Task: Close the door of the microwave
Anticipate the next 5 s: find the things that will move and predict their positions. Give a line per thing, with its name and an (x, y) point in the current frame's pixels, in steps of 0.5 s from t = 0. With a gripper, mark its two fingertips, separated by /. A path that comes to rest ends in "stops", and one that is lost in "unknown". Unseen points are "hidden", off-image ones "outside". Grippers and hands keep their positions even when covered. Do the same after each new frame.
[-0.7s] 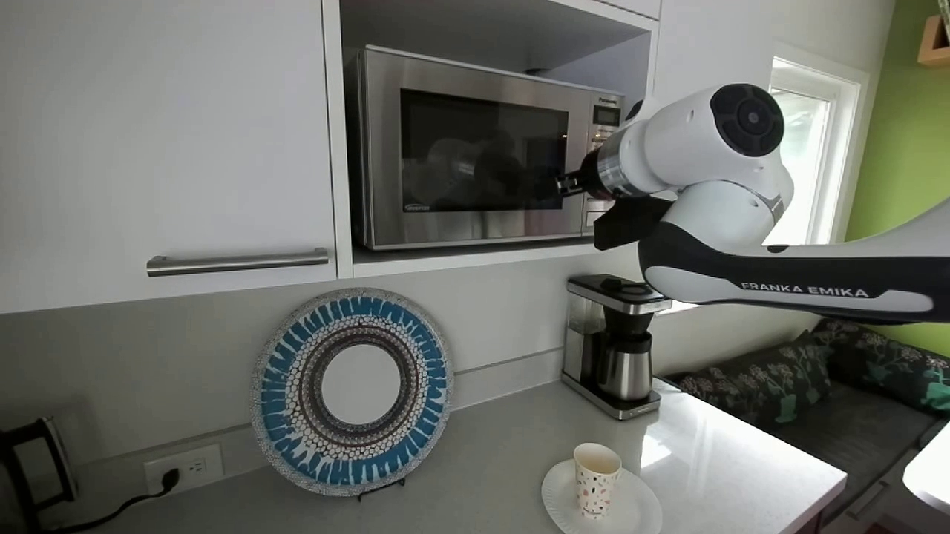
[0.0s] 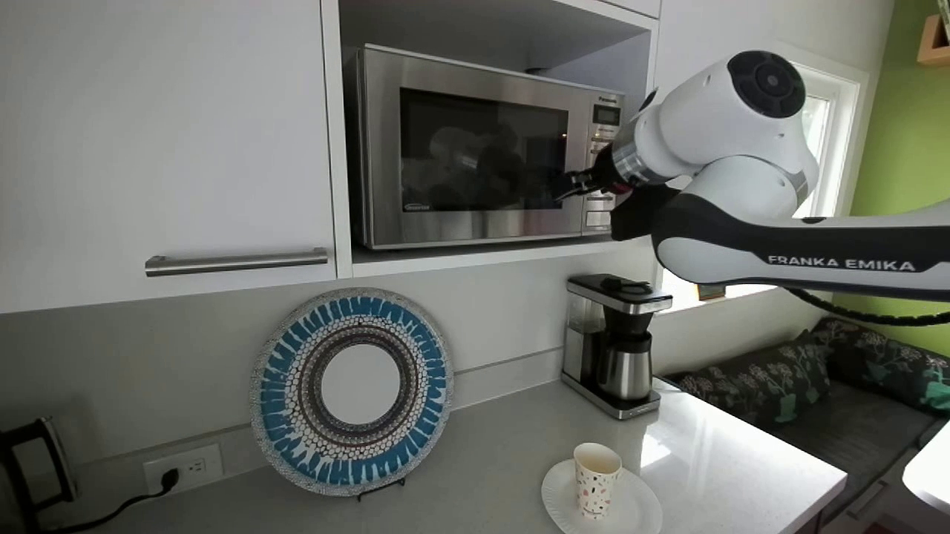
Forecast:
gripper: (598, 188)/(555, 198) (605, 187)/(562, 196) (644, 173)/(599, 183) (646, 174)/(601, 184) (664, 150)/(622, 168) (658, 155)/(618, 177) (636, 149)/(601, 173) (621, 157)/(599, 174) (623, 154)/(600, 174) (619, 162)/(603, 177) (615, 166)/(604, 176)

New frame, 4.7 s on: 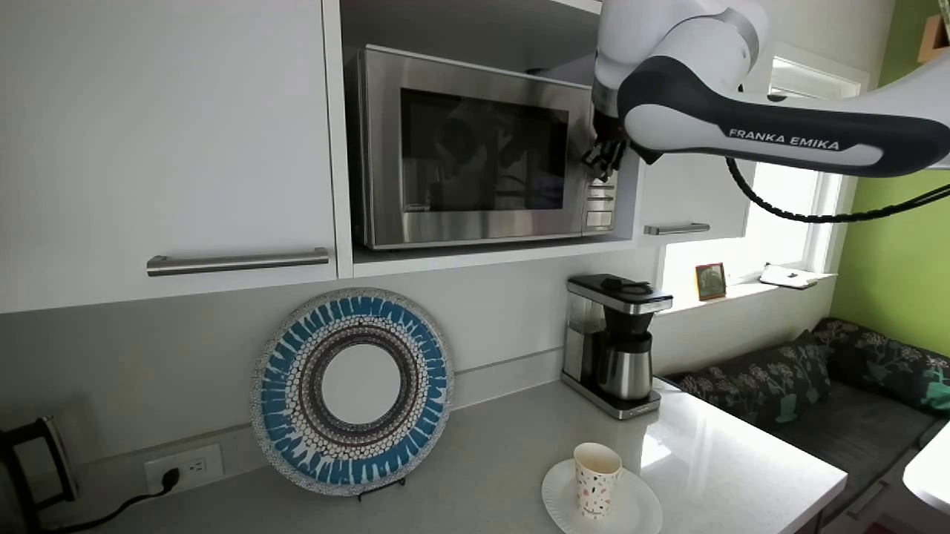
gripper: (615, 166)/(604, 177) (615, 166)/(604, 176) (615, 168)/(604, 176) (616, 171)/(603, 175) (615, 174)/(602, 173) (615, 176)/(601, 172) (614, 177)/(600, 172) (614, 179)/(600, 171) (636, 187)/(600, 175) (661, 166)/(620, 160) (706, 140)/(662, 141)

